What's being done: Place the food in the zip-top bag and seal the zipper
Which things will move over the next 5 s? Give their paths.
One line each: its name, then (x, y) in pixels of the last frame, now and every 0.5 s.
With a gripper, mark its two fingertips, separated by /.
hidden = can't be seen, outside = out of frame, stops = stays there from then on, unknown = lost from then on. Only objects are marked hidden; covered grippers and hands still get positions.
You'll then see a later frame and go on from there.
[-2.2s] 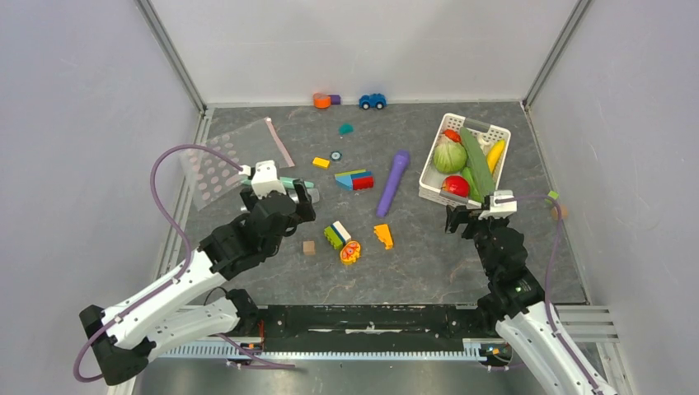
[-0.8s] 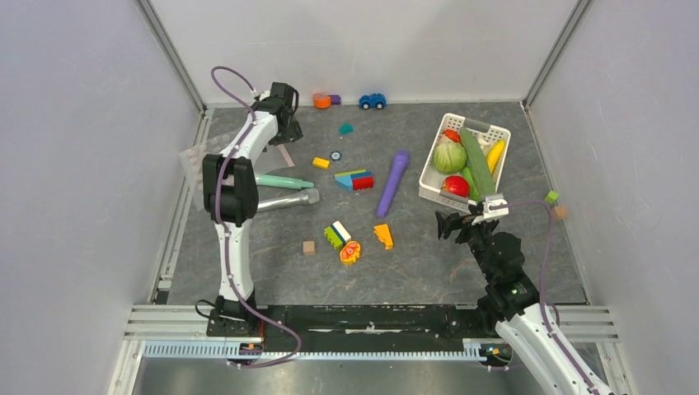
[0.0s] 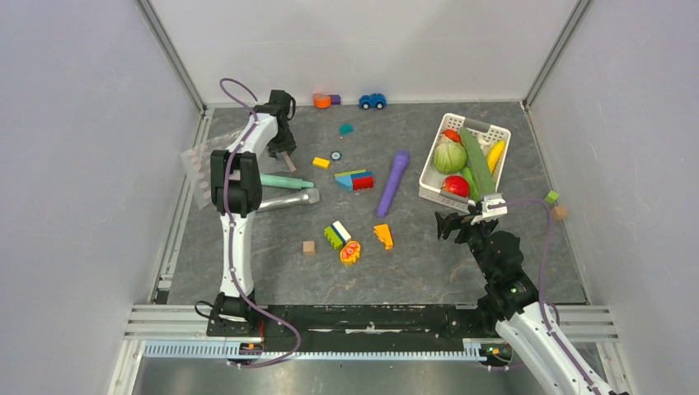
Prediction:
clear zip-top bag: (233, 163) (240, 161) (274, 164) (324, 181) (326, 194) (328, 205) (328, 210) (332, 213) (342, 217) stops
robot's left gripper: (277, 158)/(288, 154) (286, 156)/(286, 156) (305, 148)/(305, 148) (348, 215)/(348, 215) (355, 231)/(355, 231) (358, 234)/(358, 234) (361, 239)/(361, 239) (365, 244)/(365, 244) (376, 248)/(376, 248) (352, 226)/(352, 226) (319, 215)/(319, 215)
robot's right gripper: (436, 212)/(466, 206) (436, 212)/(466, 206) (432, 214)/(461, 207) (414, 220)/(436, 208) (375, 228)/(397, 215) (368, 214)/(398, 208) (368, 211)/(398, 208) (377, 211)/(405, 211) (386, 213)/(399, 214) (394, 220)/(394, 220) (388, 225)/(388, 225)

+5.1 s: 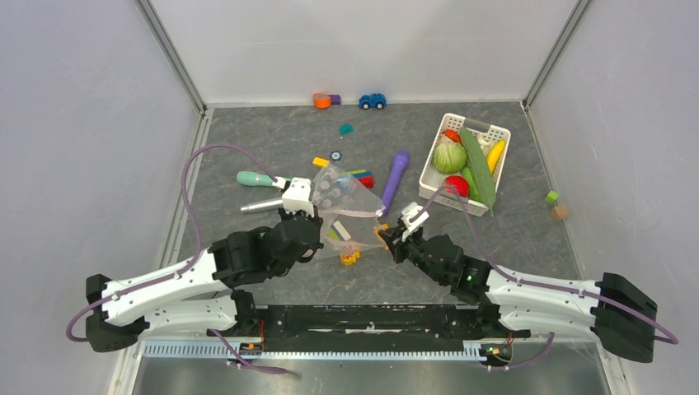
clear zip-top bag: (343, 214) (327, 239) (319, 248) (328, 230) (327, 218) (328, 216) (330, 222) (332, 225) stops
robot's left gripper: (320, 218)/(320, 218) (310, 230)/(340, 240) (323, 238)/(351, 251) (340, 237)/(342, 238) (328, 221)/(328, 221) (334, 222)/(334, 222) (338, 232)/(338, 232) (342, 232)/(342, 232) stops
robot's right gripper: (379, 231)/(379, 231) (346, 241)/(346, 241) (359, 223)/(359, 223) (365, 221)/(365, 221) (368, 232)/(381, 220) (395, 197)/(425, 184) (435, 176)/(466, 175) (442, 183)/(471, 184) (443, 184)/(469, 187) (449, 184)/(471, 186) (450, 165)/(473, 166)

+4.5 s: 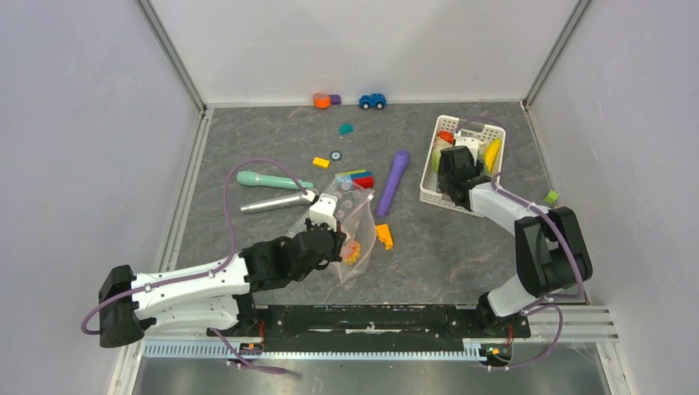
clear zip-top bag: (333, 228) (334, 229) (334, 229) (335, 230) (340, 232) (342, 234) (331, 245) (320, 241) stops
red tomato: hidden hidden (389, 215) (368, 251) (363, 226) (353, 221) (336, 243) (322, 246) (320, 248) (315, 250) (314, 250)
robot's left gripper: (344, 234)/(344, 234) (345, 234)/(345, 234) (347, 236)/(347, 236) (347, 236)/(347, 236) (348, 238)/(348, 238) (335, 235)/(335, 235) (323, 229)/(323, 229) stops
robot's right gripper: (449, 184)/(471, 186) (448, 165)/(471, 166) (376, 229)/(382, 208) (364, 259)/(365, 235) (353, 230)/(366, 212) (346, 221)/(369, 199) (339, 234)/(355, 202) (356, 222)/(375, 187) (419, 160)/(454, 157) (441, 152)/(472, 157) (440, 152)/(466, 158)

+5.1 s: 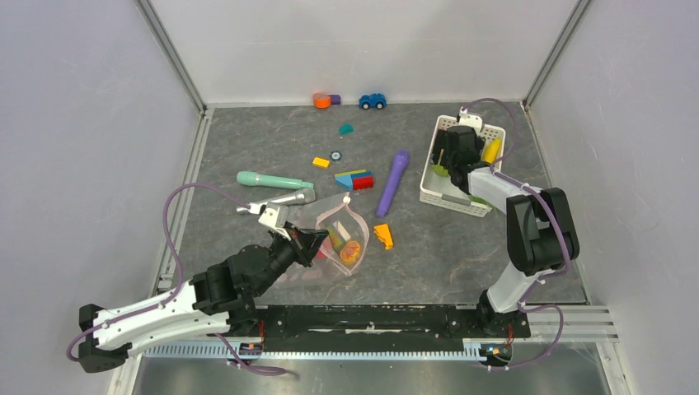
red tomato: (313, 250) (313, 250) (313, 250) (313, 250) (313, 250) (313, 250) (313, 251) (305, 258) (296, 265) (290, 269) (285, 271)
green cabbage: (447, 160) (447, 159) (450, 158) (455, 155) (407, 170) (364, 214) (349, 231) (342, 231) (330, 242) (318, 258) (314, 260)
robot's left gripper: (327, 230)/(327, 230) (326, 229)/(326, 229) (327, 229)/(327, 229) (327, 229)/(327, 229) (329, 231)/(329, 231) (329, 231)/(329, 231) (328, 231)/(328, 231) (334, 229)/(334, 229) (343, 227)/(343, 227) (331, 221)/(331, 221) (326, 221)/(326, 221)
robot's right gripper: (440, 153)/(466, 158) (444, 152)/(460, 155) (452, 158)/(452, 158) (463, 152)/(463, 152) (425, 161)/(425, 161) (369, 223)/(369, 223) (358, 223)/(358, 223) (346, 228)/(346, 228) (343, 219)/(348, 214) (331, 245)/(346, 216) (370, 218)/(394, 196)

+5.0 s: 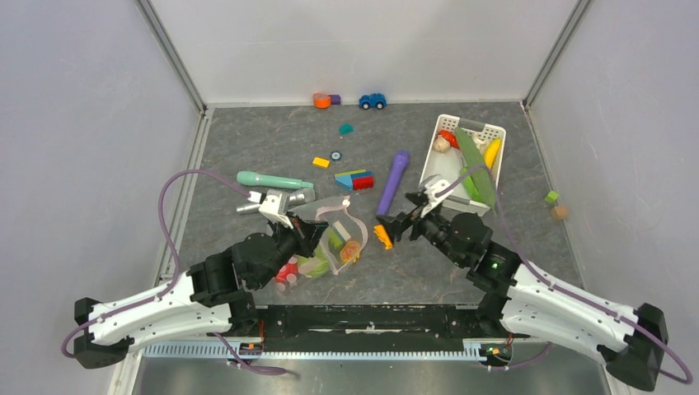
long green cucumber: (477, 168) (477, 168) (477, 168) (477, 168) (477, 168) (477, 167) (477, 164) (476, 160) (476, 158) (475, 151) (450, 140)
robot's left gripper: (327, 222)/(327, 222) (333, 226)/(333, 226) (334, 227)/(334, 227) (339, 229)/(339, 229) (343, 230)/(343, 230) (343, 230)/(343, 230) (341, 229)/(341, 229) (333, 224)/(333, 224) (329, 223)/(329, 223) stops
robot's right gripper: (378, 214)/(404, 194) (451, 203)/(485, 206) (485, 195)/(513, 208) (480, 201)/(498, 211) (484, 199)/(494, 205) (488, 200)/(493, 203) (489, 197)/(493, 198) (492, 186)/(496, 188) (495, 177)/(499, 178) (499, 170)/(503, 170) (482, 162)/(486, 162)

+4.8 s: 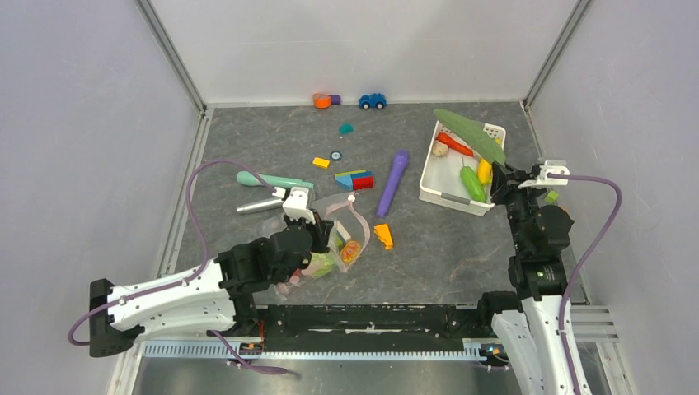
clear zip-top bag: (312, 243) (309, 242) (308, 242) (307, 241) (308, 240) (312, 240) (322, 238) (321, 227) (312, 220) (308, 220) (305, 222)
red tomato: (287, 273) (287, 274) (287, 273) (286, 273) (285, 271) (288, 269) (301, 270) hidden hidden hidden (286, 244)
green cabbage: (317, 261) (315, 258) (314, 256) (314, 255) (314, 255) (318, 254) (326, 252) (321, 237) (314, 229) stops
long green cucumber: (472, 135) (428, 155) (413, 177) (399, 200) (391, 211) (392, 210) (351, 220) (320, 216) (312, 213) stops
mint green toy microphone: (274, 180) (274, 180) (274, 180) (274, 180) (274, 180) (274, 180) (274, 180) (274, 180) (276, 173) (278, 166) (279, 161)
robot's left gripper: (331, 221)/(331, 221) (324, 215)/(324, 215) (318, 212)/(318, 212) (320, 210)/(320, 210) (331, 212)/(331, 212) (342, 214)/(342, 214) (360, 207)/(360, 207) (361, 205)/(361, 205) (353, 203)/(353, 203) (341, 199)/(341, 199) (327, 196)/(327, 196)
robot's right gripper: (495, 162)/(499, 162) (461, 170)/(464, 168) (461, 189)/(464, 186) (451, 209)/(454, 206) (436, 216)/(438, 213) (432, 213)/(433, 210) (384, 228)/(385, 226) (353, 234)/(354, 231) (355, 232)/(356, 230) (344, 246)/(358, 225) (367, 217)/(392, 198)

